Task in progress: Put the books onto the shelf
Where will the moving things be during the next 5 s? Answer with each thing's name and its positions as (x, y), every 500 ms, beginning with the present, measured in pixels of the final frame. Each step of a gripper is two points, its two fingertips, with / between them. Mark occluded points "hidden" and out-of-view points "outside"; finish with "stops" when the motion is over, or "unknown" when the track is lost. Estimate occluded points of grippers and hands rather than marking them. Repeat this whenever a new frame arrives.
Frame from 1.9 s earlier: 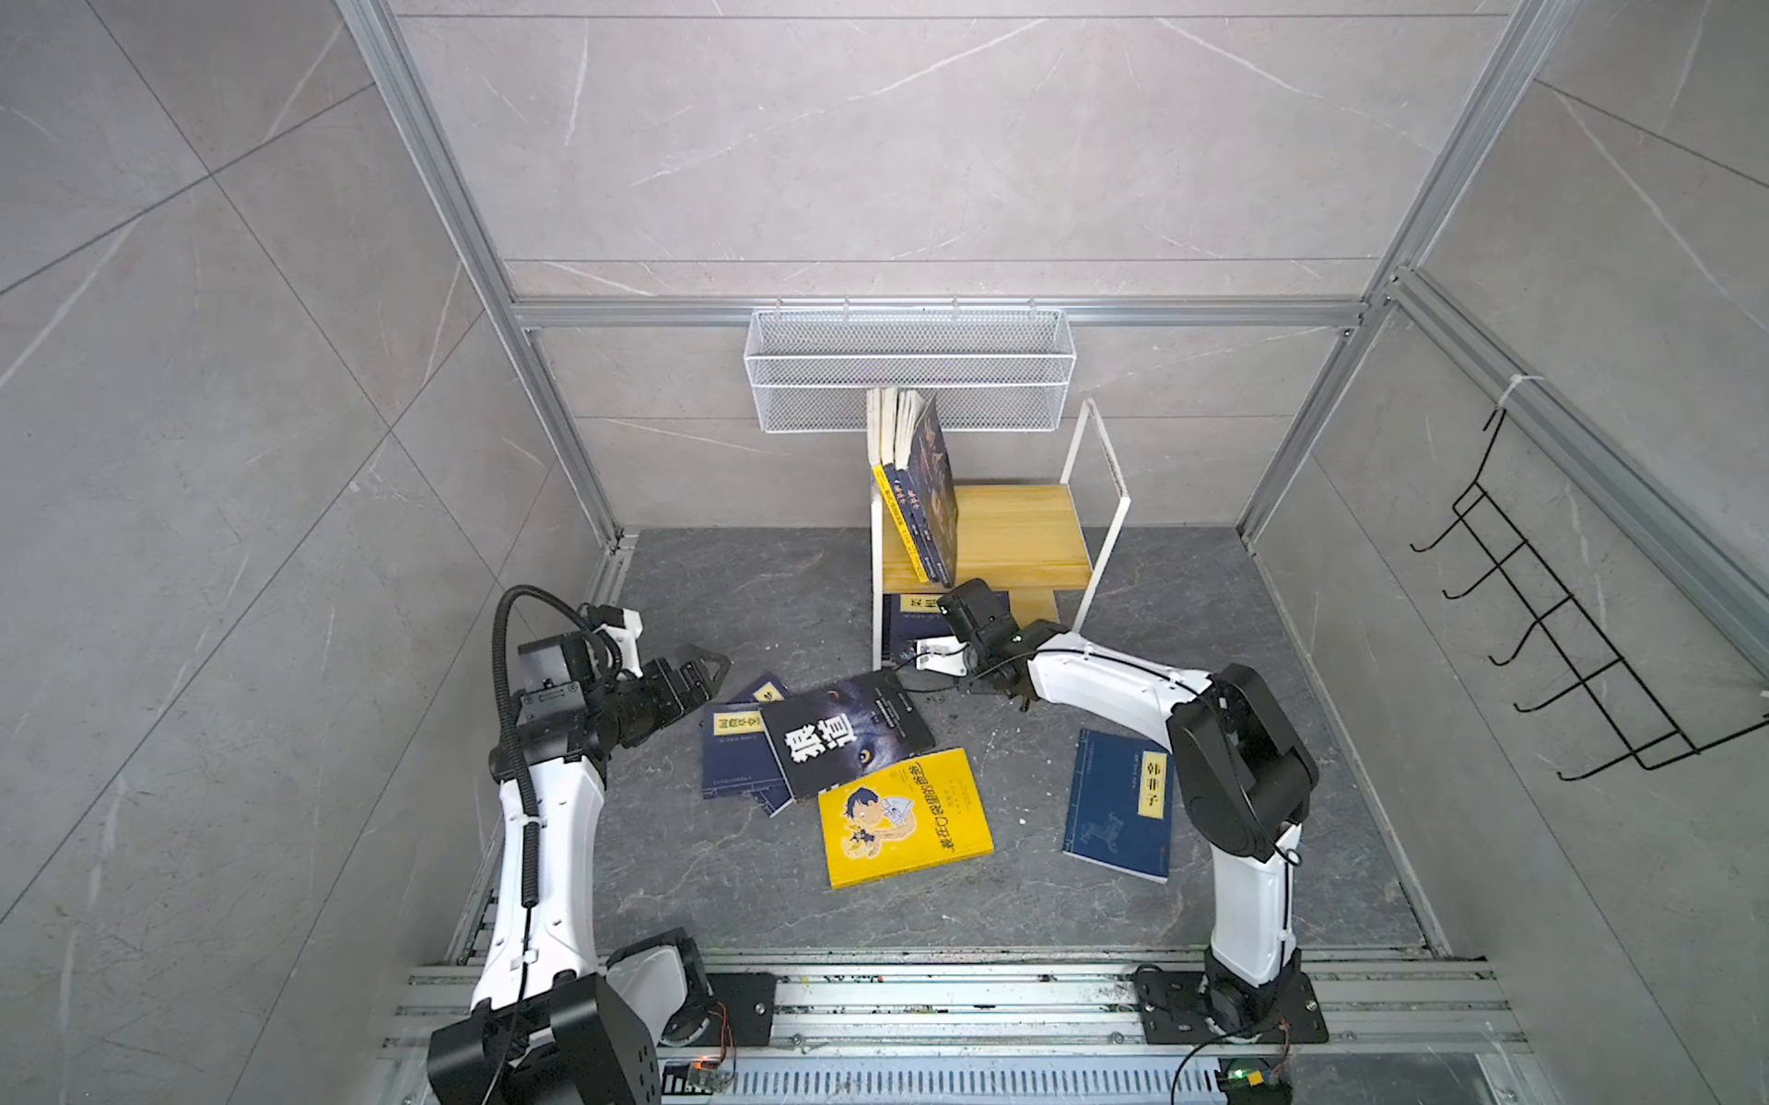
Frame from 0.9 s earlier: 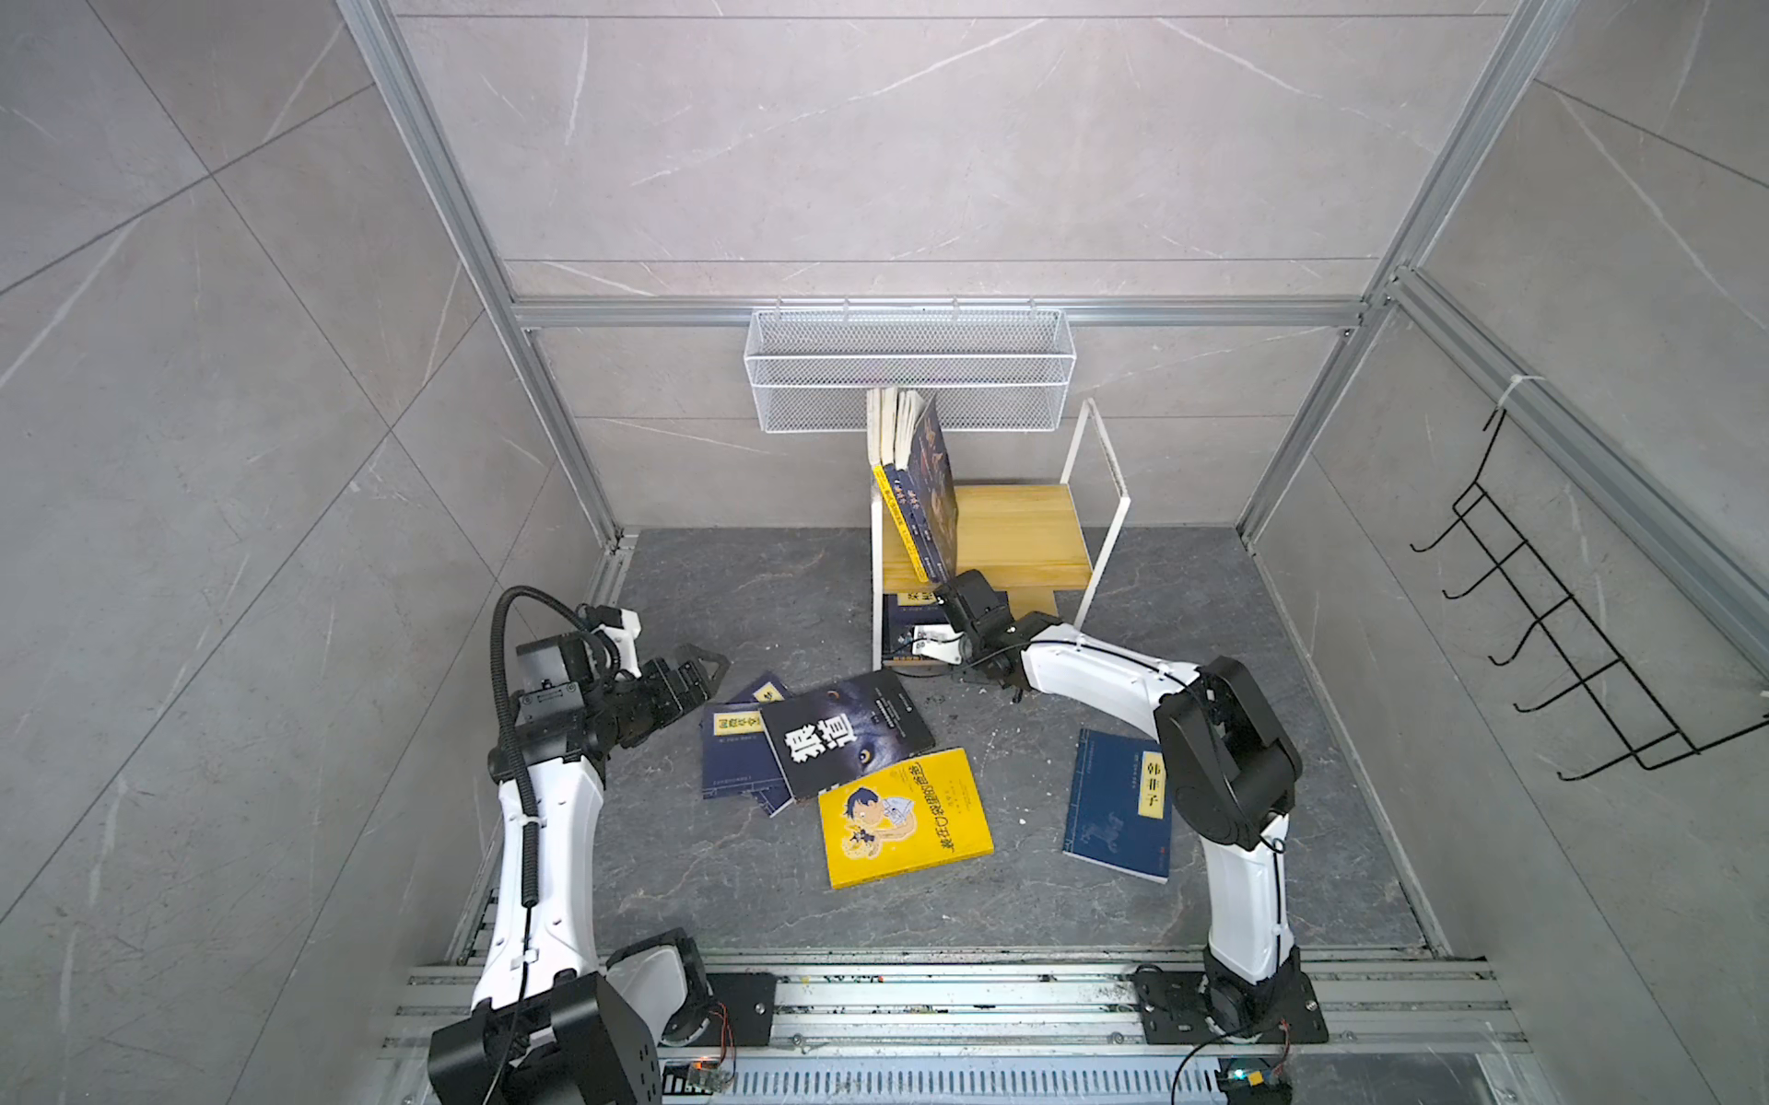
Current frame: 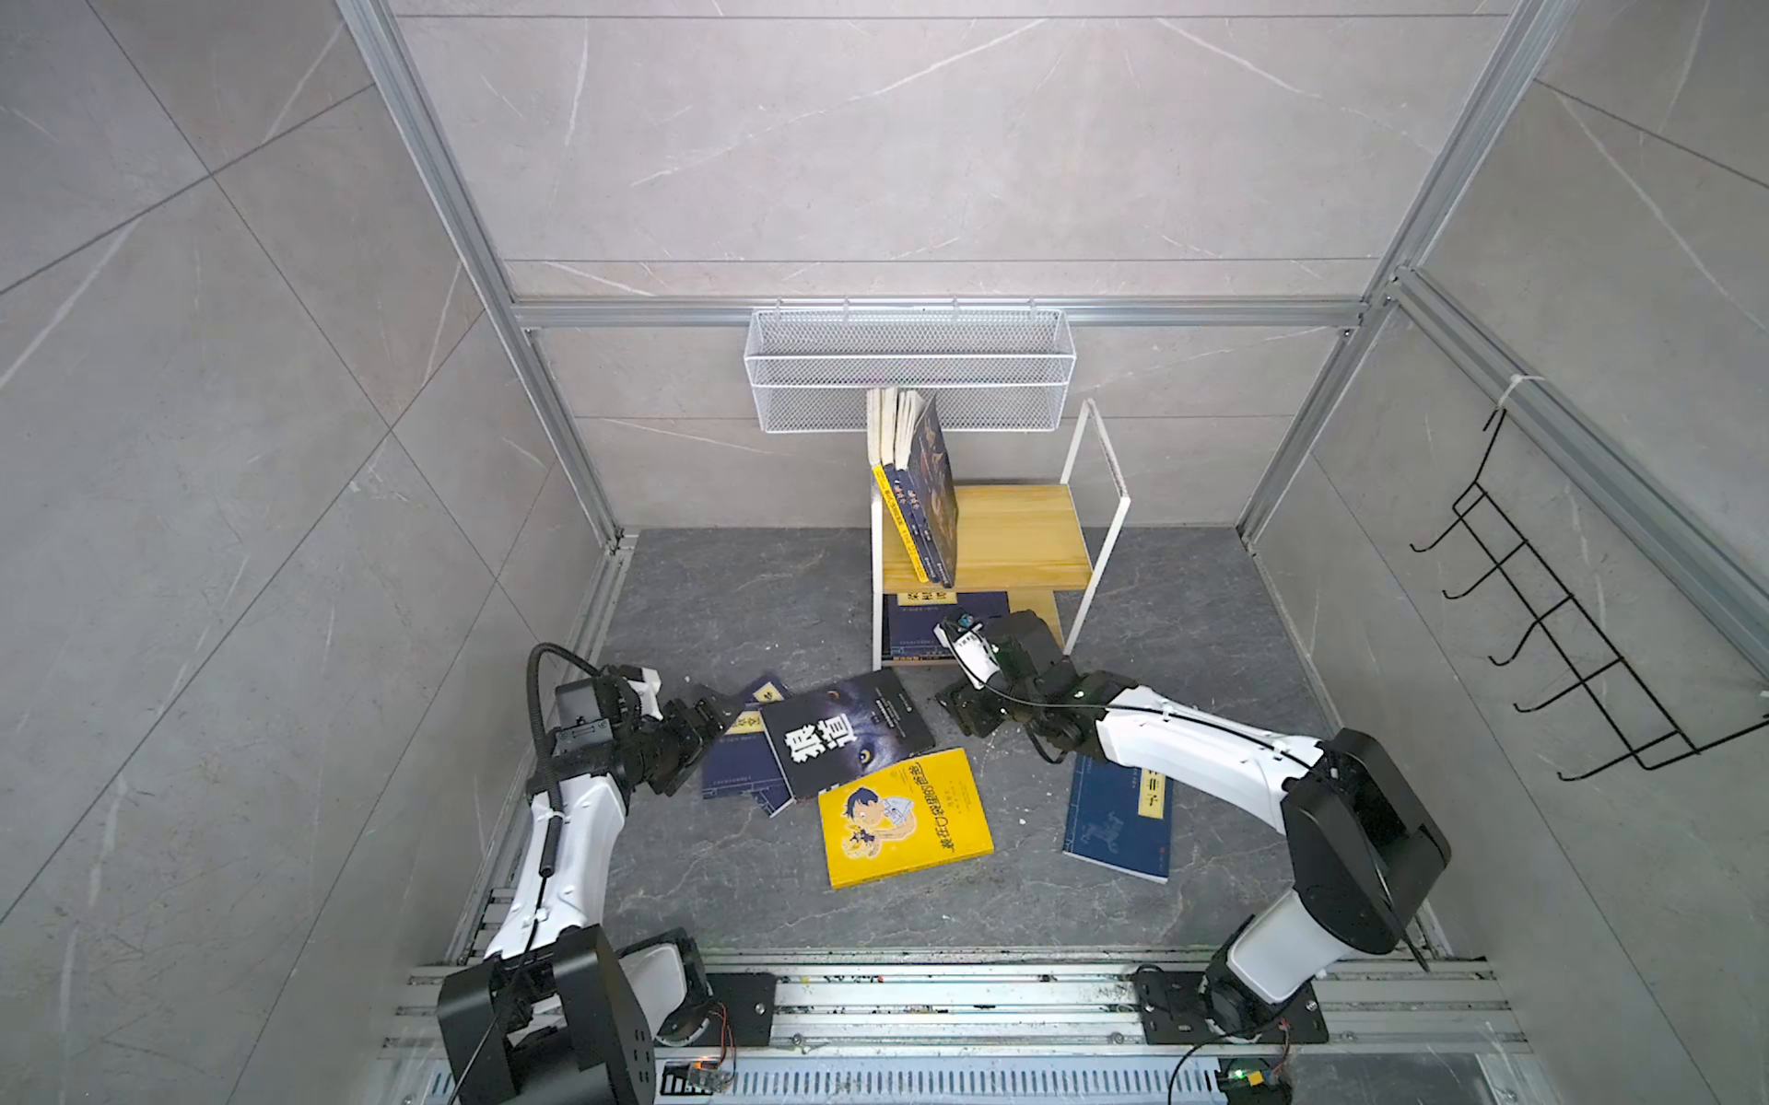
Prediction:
black book with white title: (846, 729) (846, 729) (846, 729) (849, 729) (846, 721) (852, 711) (858, 707) (865, 714) (879, 711) (936, 659) (998, 572)
robot's left gripper: (706, 748)/(742, 704) (761, 760)/(787, 722) (770, 768)/(791, 732) (792, 756)/(807, 725) (801, 732)/(805, 725) (805, 713)/(808, 707) (812, 710)/(814, 703) (814, 709)/(820, 698) (737, 685)/(769, 658) (696, 698)/(743, 667) (685, 702)/(736, 672)
robot's right gripper: (938, 697)/(970, 671) (920, 721)/(953, 714) (911, 728)/(939, 724) (899, 725)/(922, 722) (899, 726)/(921, 722) (897, 761)/(928, 740) (868, 767)/(901, 733) (864, 742)/(866, 738) (891, 741)/(896, 734) (941, 705)/(949, 698) (1050, 593)/(1061, 591)

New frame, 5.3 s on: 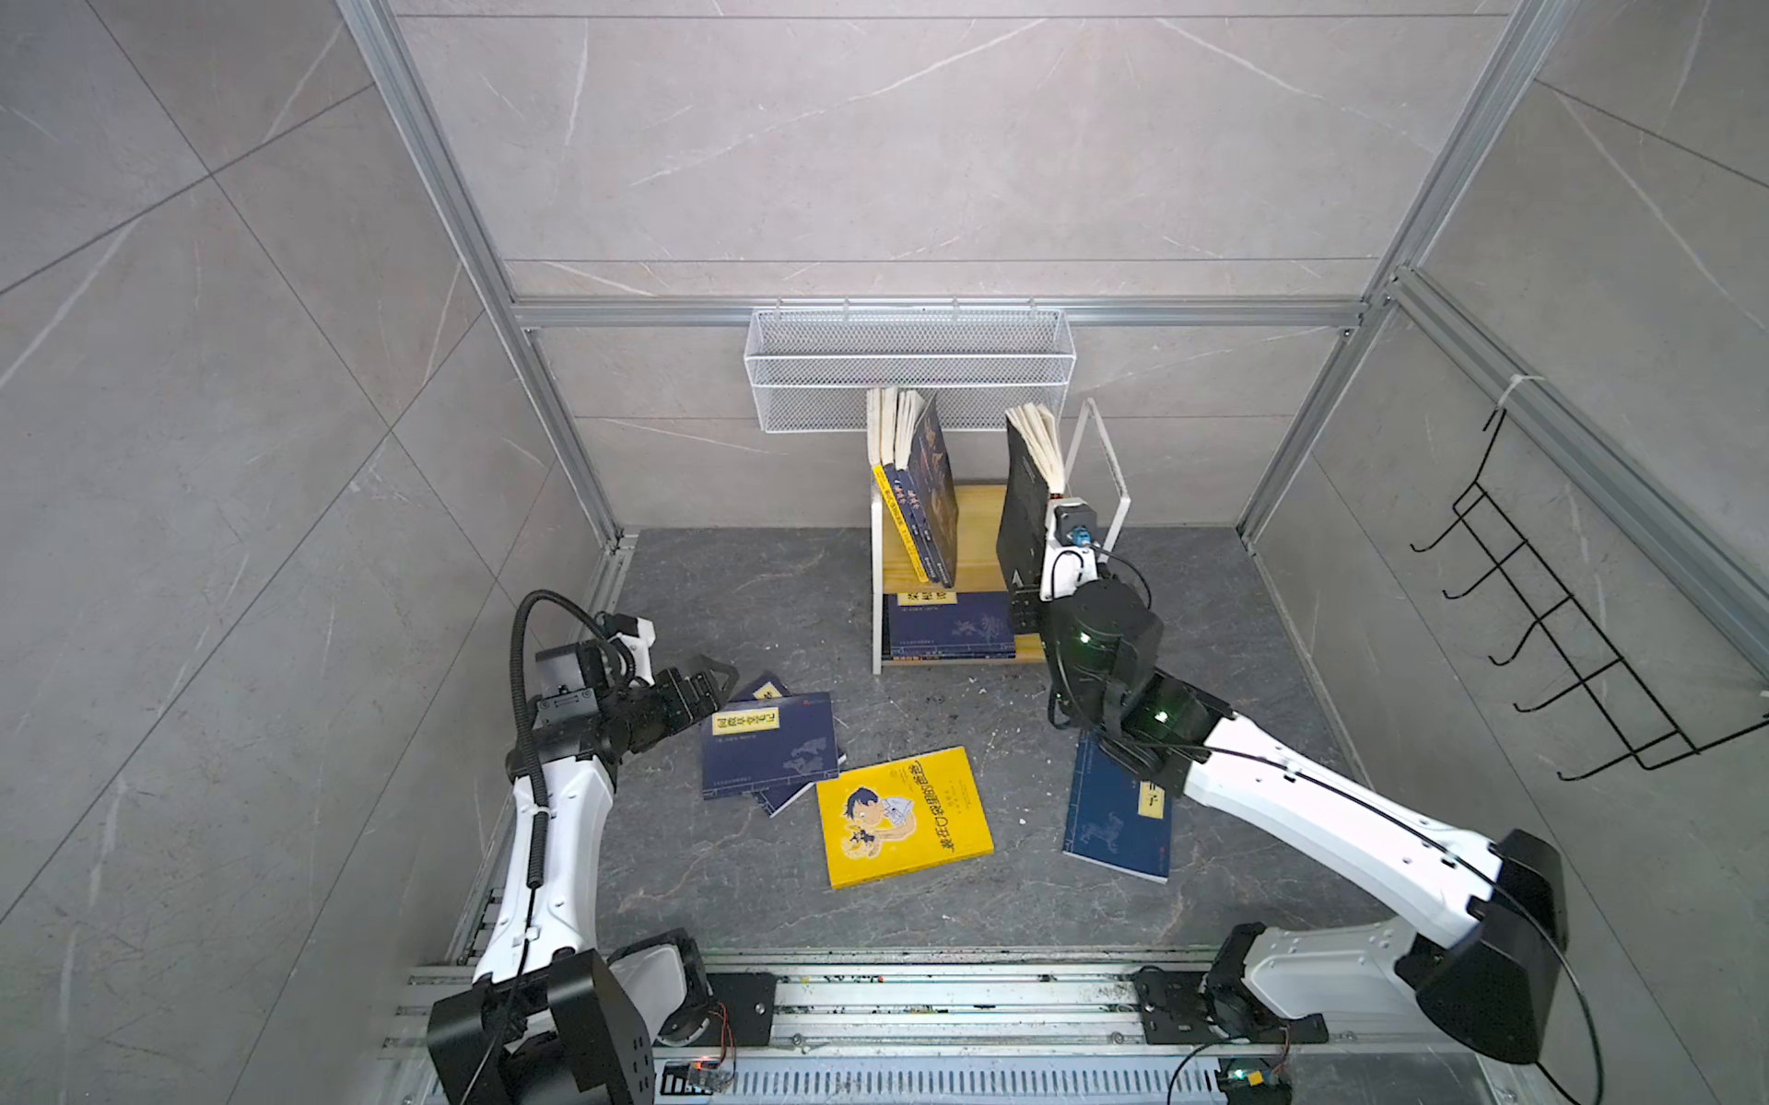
black book with white title: (1031, 511) (996, 491) (977, 486) (971, 488) (963, 492) (954, 492) stops
robot's right gripper: (1037, 539)/(1047, 538) (1000, 498)/(1009, 497) (979, 497)/(988, 497) (971, 501)/(982, 500) (954, 521)/(975, 518) (942, 533)/(965, 527) (935, 592)/(971, 574) (960, 607)/(990, 581) (945, 600)/(970, 570) (999, 556)/(1010, 550) (1014, 534)/(1016, 534)

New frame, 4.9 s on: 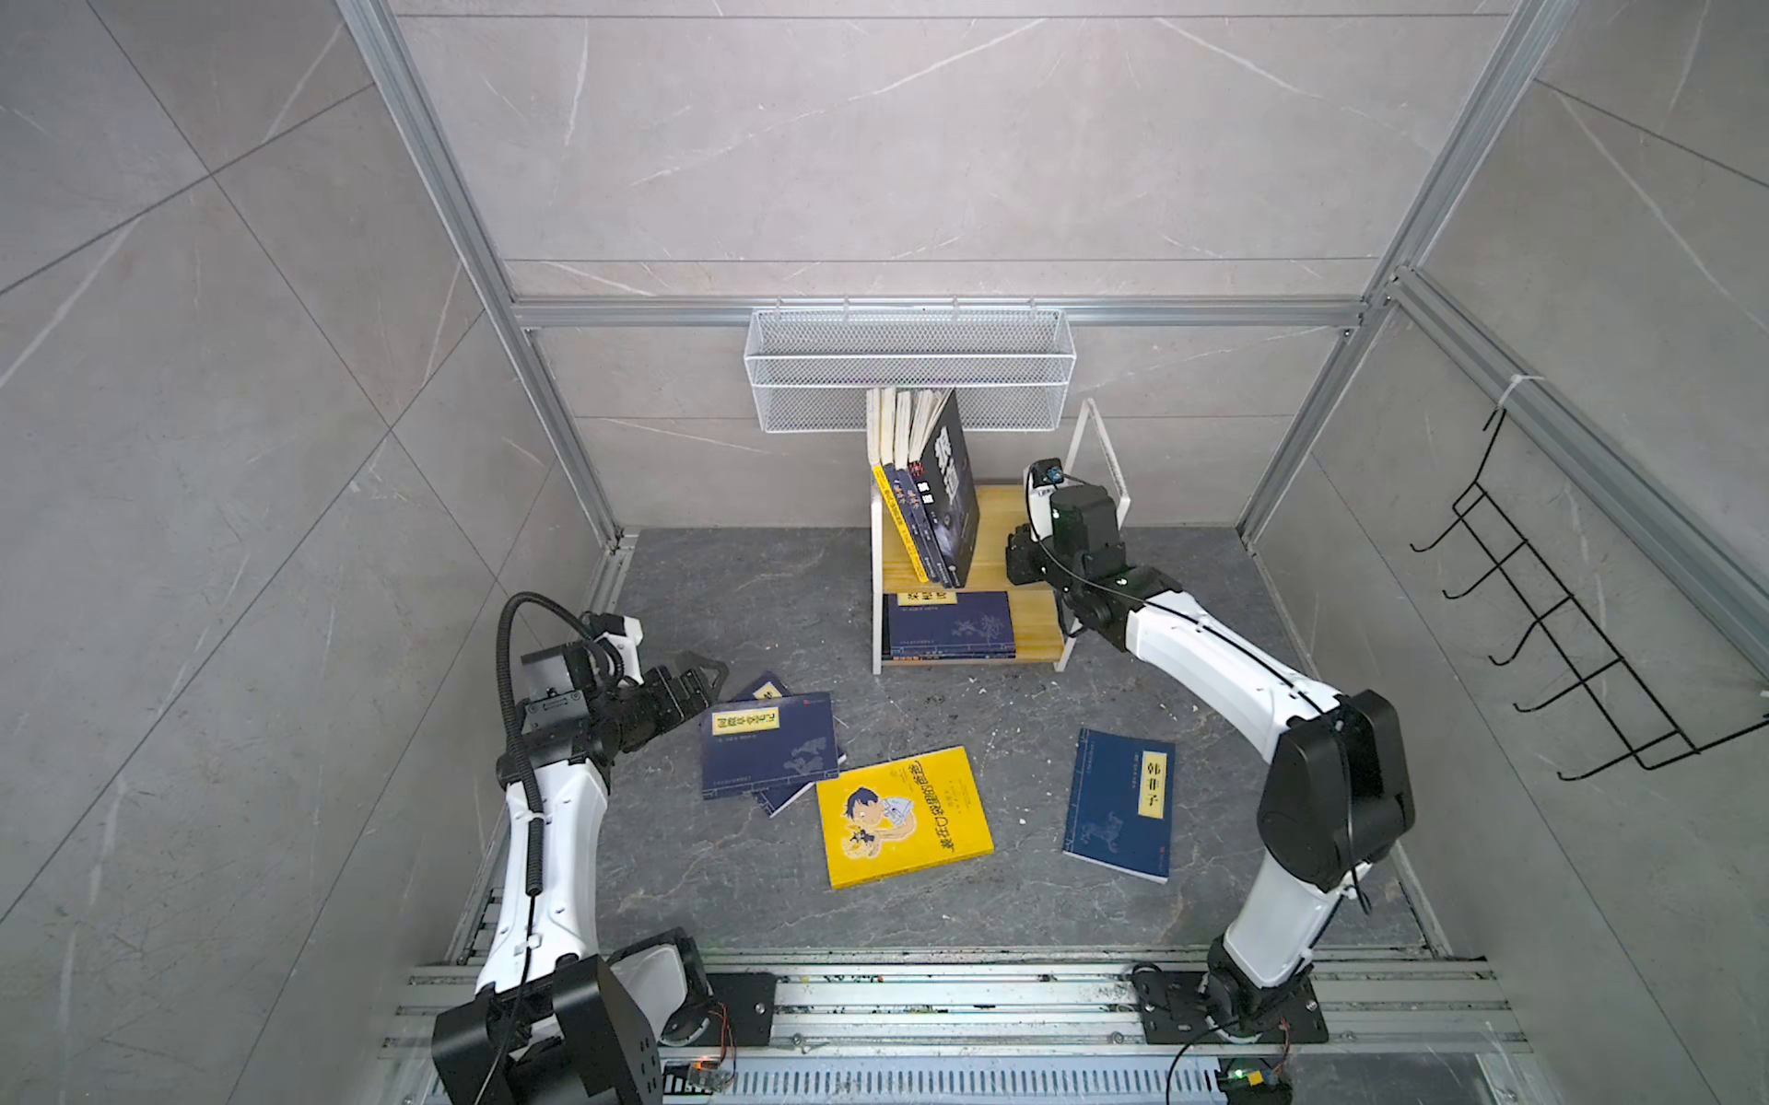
robot's left gripper: (673, 701)/(724, 669) (674, 701)/(724, 669) (674, 703)/(725, 670) (673, 703)/(724, 670) (666, 706)/(716, 670) (662, 716)/(709, 677) (676, 737)/(715, 697) (691, 758)/(723, 720) (710, 763)/(731, 734) (720, 759)/(735, 740) (723, 757)/(735, 741)
robot's right gripper: (1019, 531)/(1020, 531) (989, 523)/(991, 523) (961, 514)/(962, 513) (964, 518)/(965, 518) (978, 522)/(982, 521) (983, 575)/(1013, 568) (893, 686)/(927, 677) (818, 733)/(848, 726) (818, 724)/(851, 722) (811, 712)/(838, 717) (820, 713)/(837, 716)

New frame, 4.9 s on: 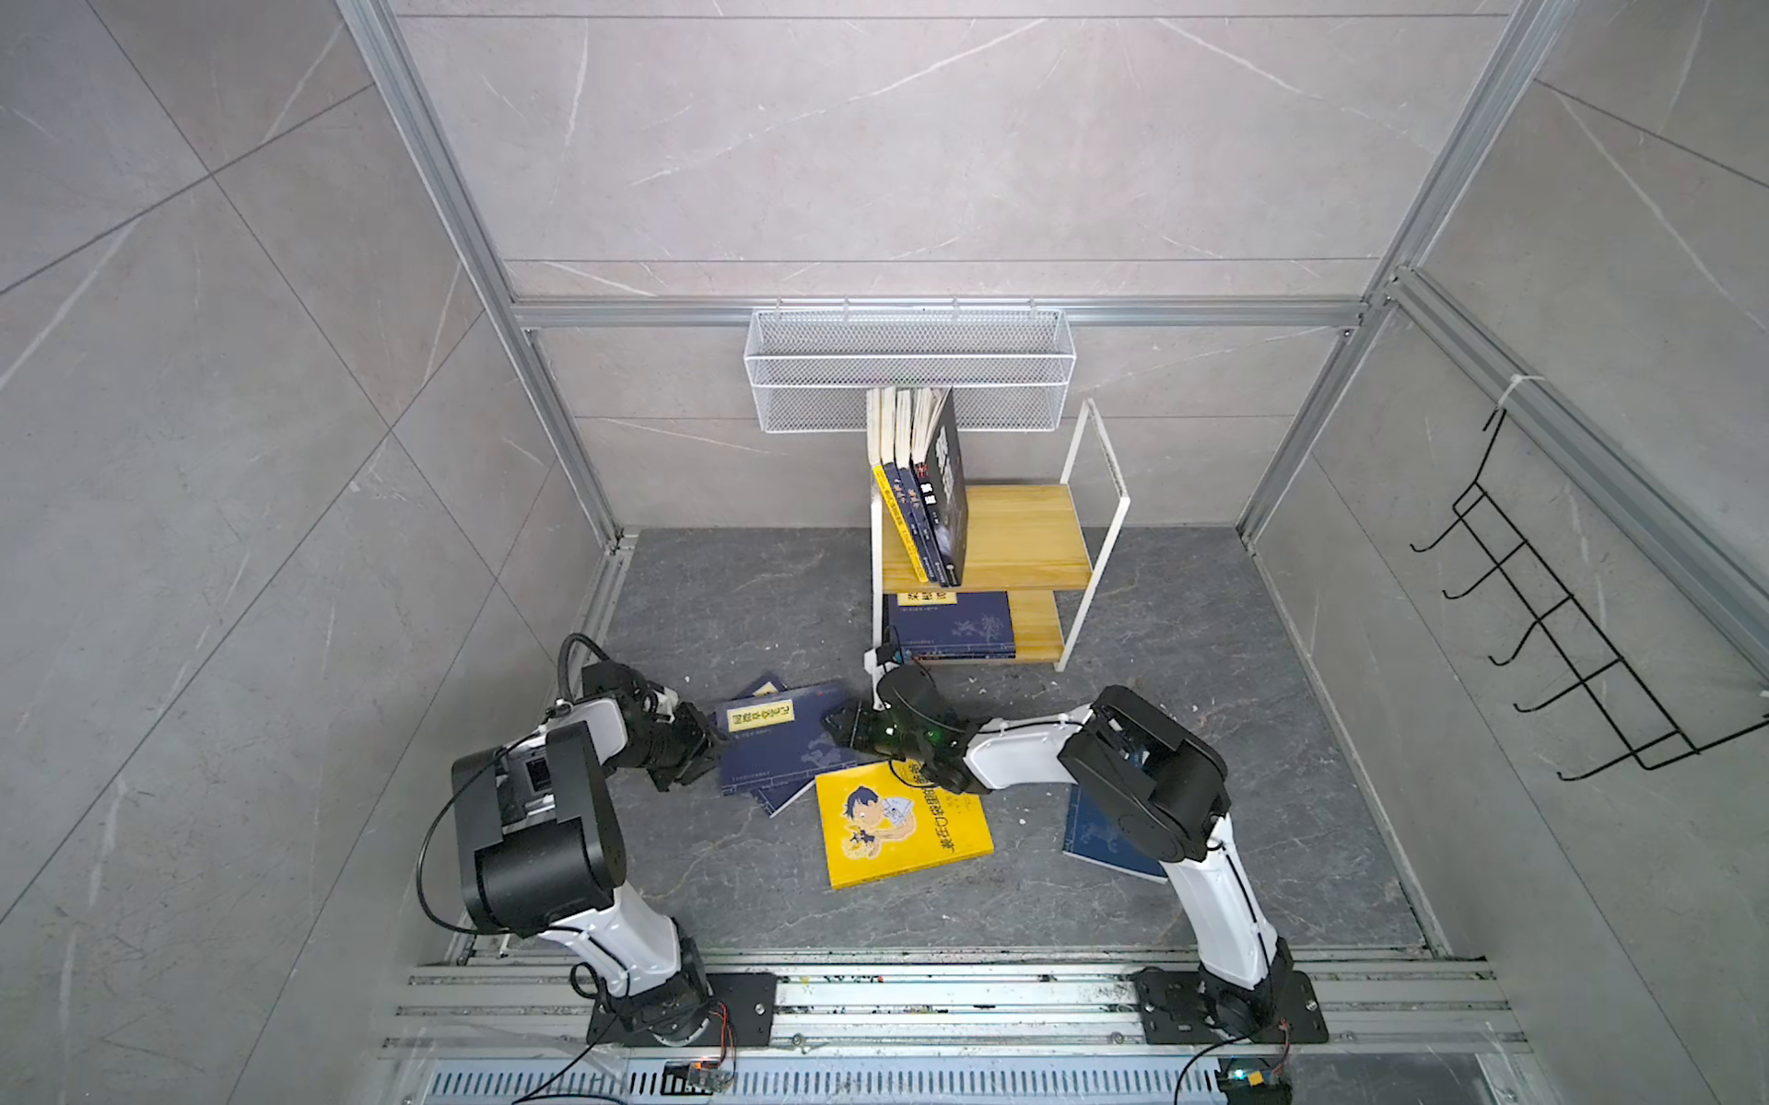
navy book with yellow label: (785, 735) (782, 727) (799, 732) (826, 718) (826, 699) (826, 701) (821, 700) (818, 699) (818, 699) (818, 699) (833, 704)
robot's left gripper: (723, 758)/(736, 741) (725, 755)/(735, 742) (712, 743)/(733, 719) (718, 704)/(745, 683) (745, 695)/(769, 677) (777, 694)/(779, 692) stops
robot's right gripper: (821, 717)/(839, 721) (809, 702)/(823, 706) (831, 716)/(834, 717) (867, 708)/(869, 710) (873, 690)/(873, 692) (872, 693)/(874, 697) (911, 692)/(925, 702) (870, 715)/(912, 695) (816, 754)/(847, 714) (791, 753)/(809, 715) (809, 729)/(810, 725)

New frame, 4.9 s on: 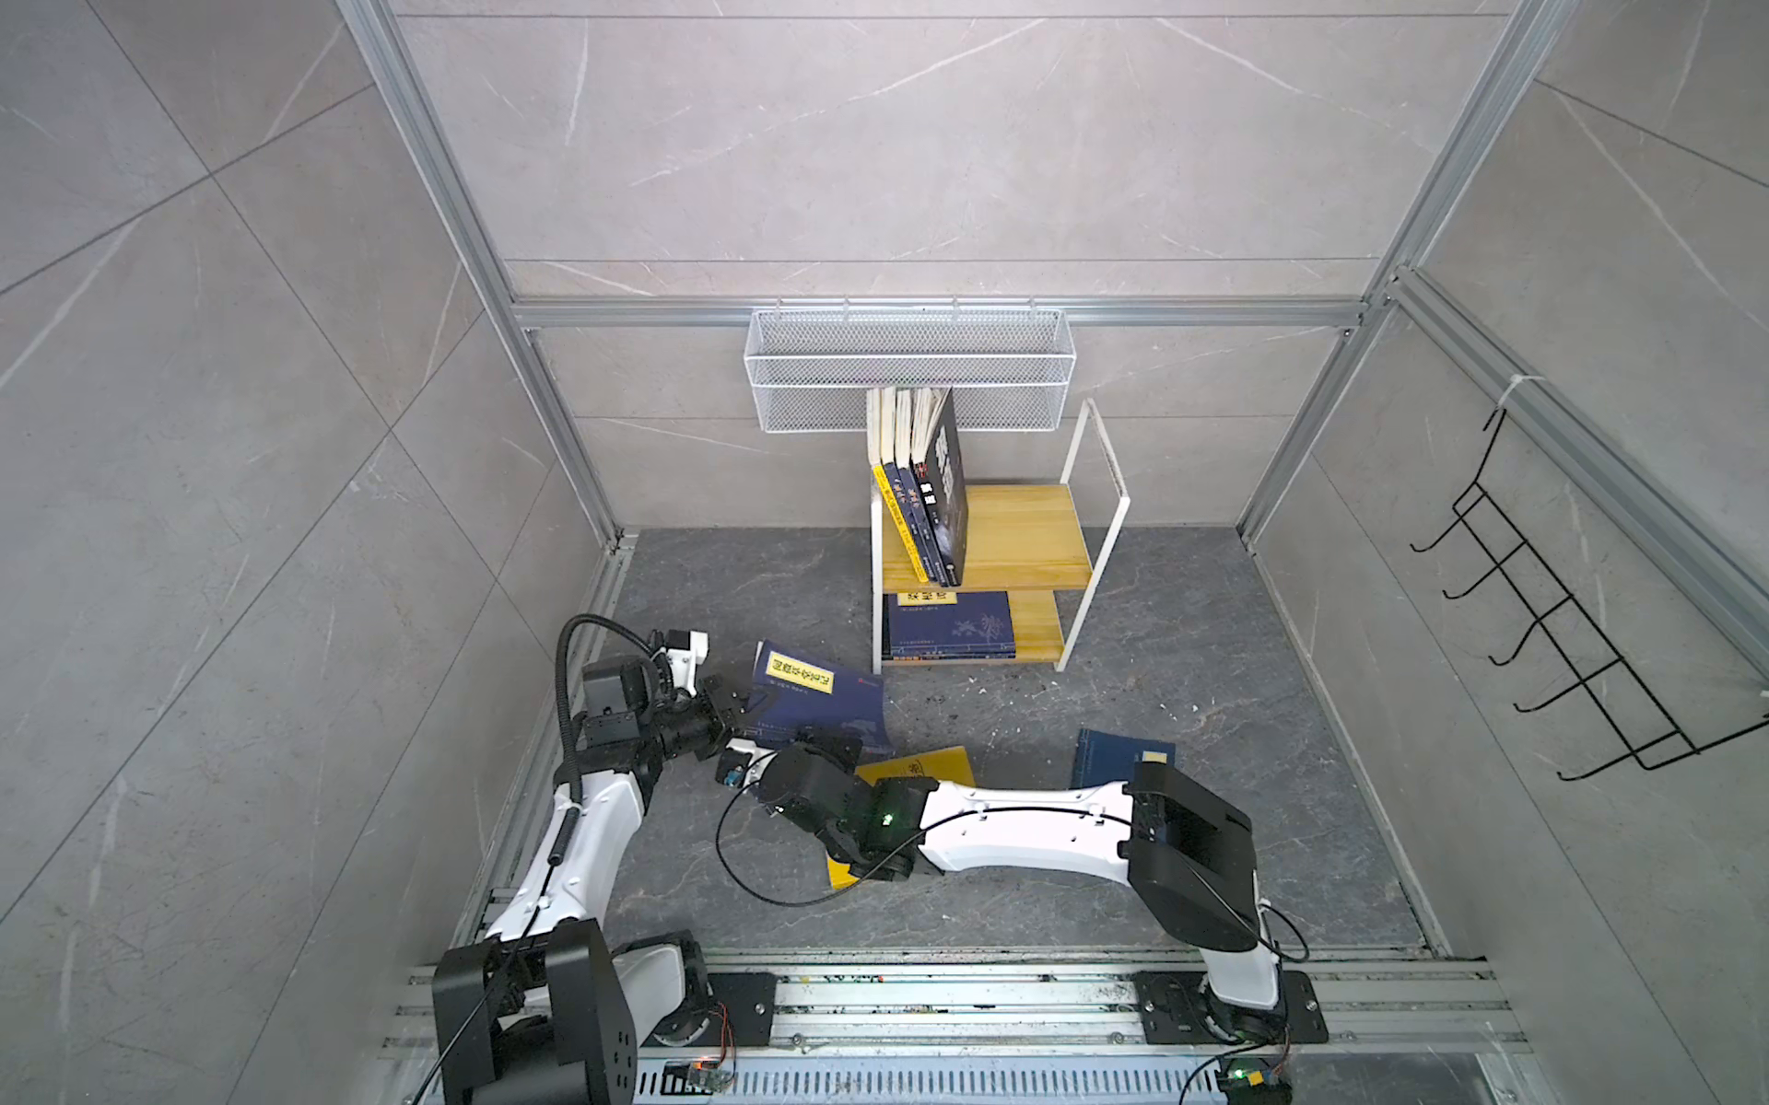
navy book with yellow label: (818, 702) (890, 715) (939, 680) (965, 641) (953, 629) stops
robot's left gripper: (771, 696)/(775, 691) (732, 704)/(764, 680) (701, 714)/(750, 688) (696, 715)/(747, 690) stops
robot's right gripper: (803, 731)/(804, 727) (881, 726)/(882, 721) (935, 699)/(935, 694) (953, 653)/(952, 649) (938, 642)/(938, 638) (939, 647)/(939, 643) (943, 658)/(942, 653) (944, 658)/(942, 643) (949, 676)/(946, 659) (947, 654)/(946, 652) (964, 681)/(959, 650)

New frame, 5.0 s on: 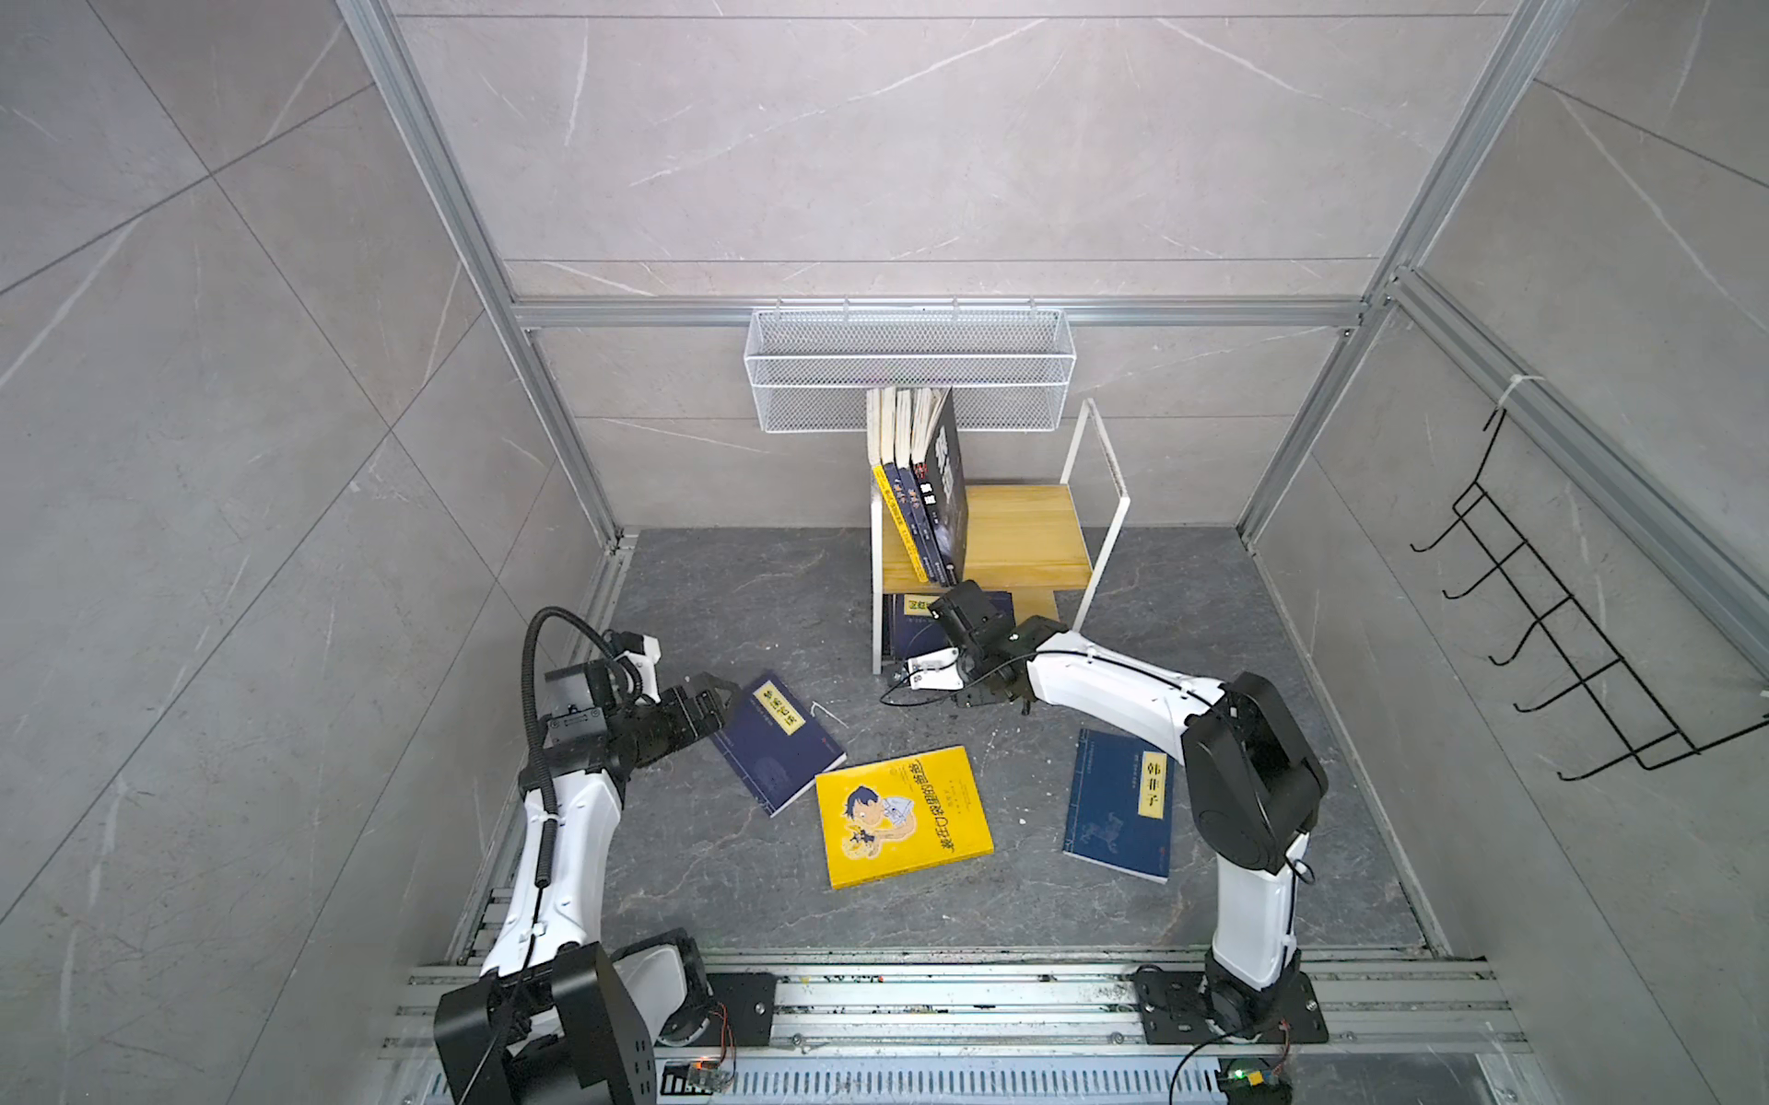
robot's left gripper: (685, 718)/(737, 690) (685, 718)/(737, 690) (685, 718)/(737, 690) (684, 718)/(736, 690) (682, 718)/(734, 689) (682, 718)/(733, 689) (681, 718)/(732, 689) (680, 718)/(731, 688) (680, 718)/(731, 689) (683, 718)/(732, 688) (740, 737)/(788, 714)
robot's right gripper: (964, 681)/(959, 650) (965, 672)/(962, 650) (959, 650)/(958, 645) (955, 642)/(955, 637) (959, 643)/(959, 638) (965, 661)/(963, 640) (971, 668)/(968, 644) (982, 661)/(980, 639) (980, 655)/(979, 637) (976, 654)/(979, 626) (975, 723)/(1013, 662)

